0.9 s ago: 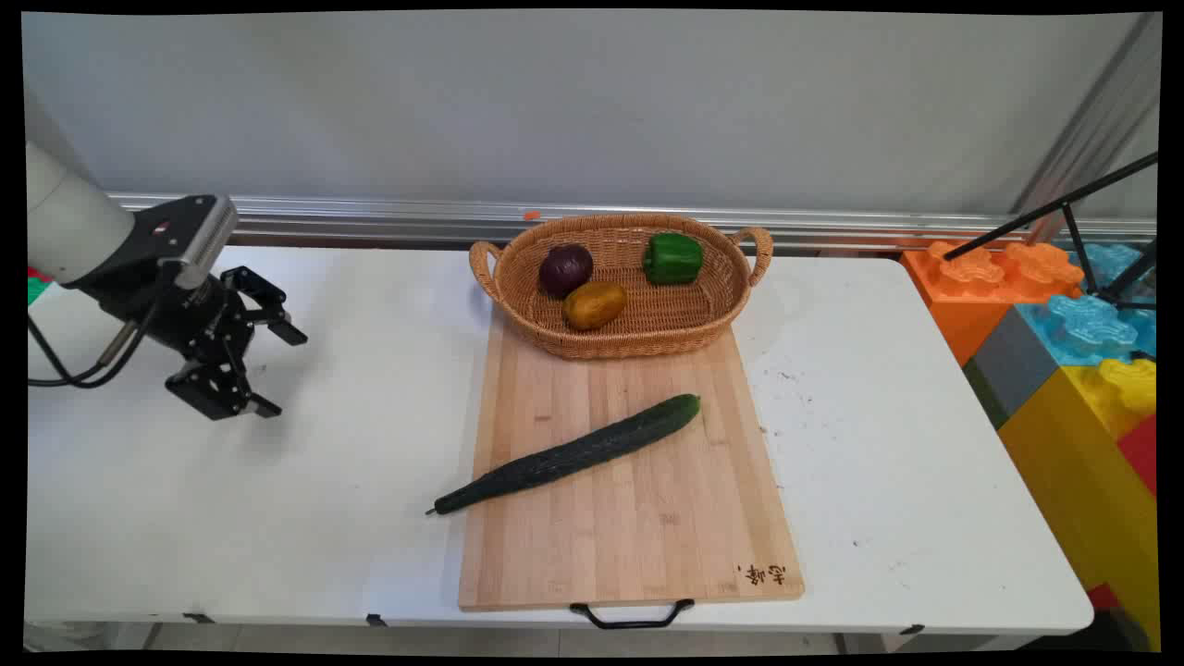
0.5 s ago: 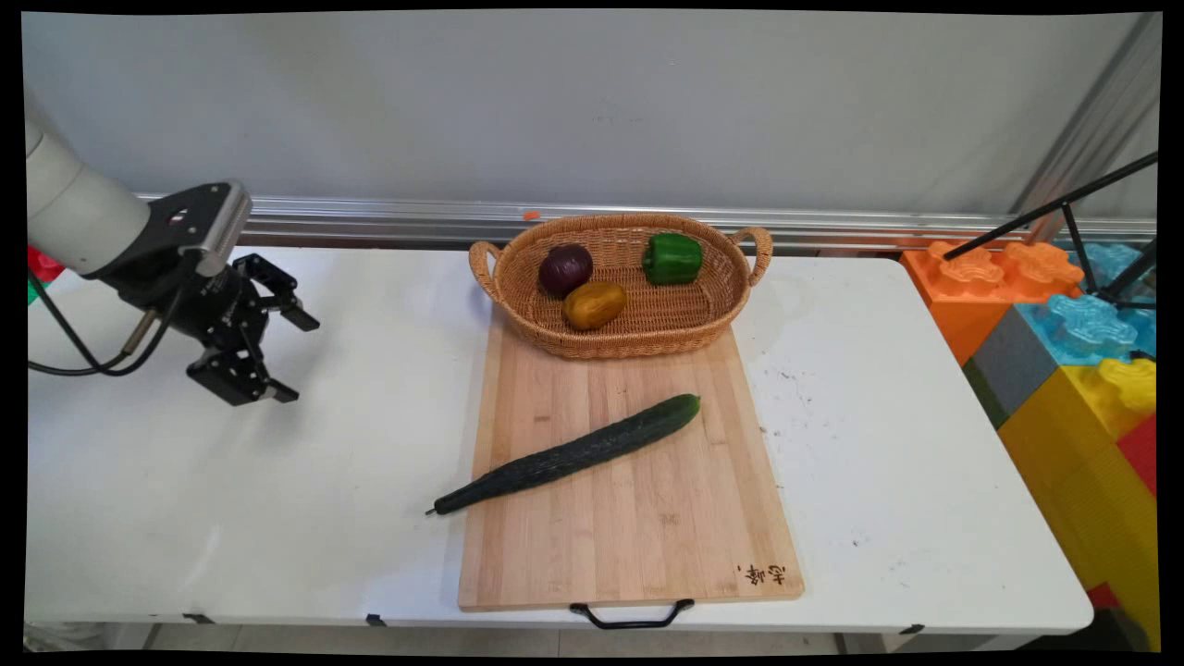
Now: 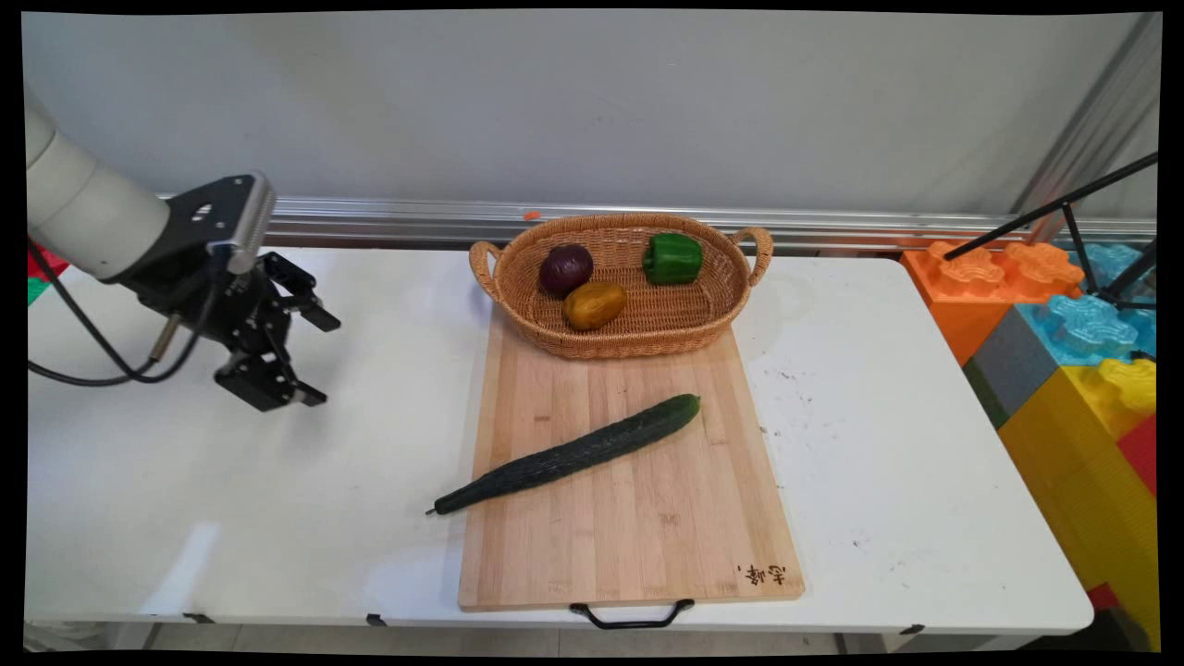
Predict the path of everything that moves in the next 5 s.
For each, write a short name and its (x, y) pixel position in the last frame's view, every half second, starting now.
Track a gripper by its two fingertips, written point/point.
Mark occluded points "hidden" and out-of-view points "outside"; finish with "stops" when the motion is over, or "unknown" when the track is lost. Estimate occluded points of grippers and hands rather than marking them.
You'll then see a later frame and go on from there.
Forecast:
green cucumber: (570, 455) (570, 455) (570, 455) (570, 455) (570, 455) (570, 454) (570, 450) (565, 405) (561, 361) (607, 229) (635, 150)
black robot gripper: (326, 400)/(339, 326) (424, 408)/(420, 333) (512, 429)/(496, 356) (586, 449)/(564, 380) (605, 462)/(581, 393) (611, 470)/(589, 410) (605, 459)/(594, 427) (597, 415)/(587, 384) (588, 372)/(581, 340) (631, 241)/(624, 210) (657, 163)/(649, 131)

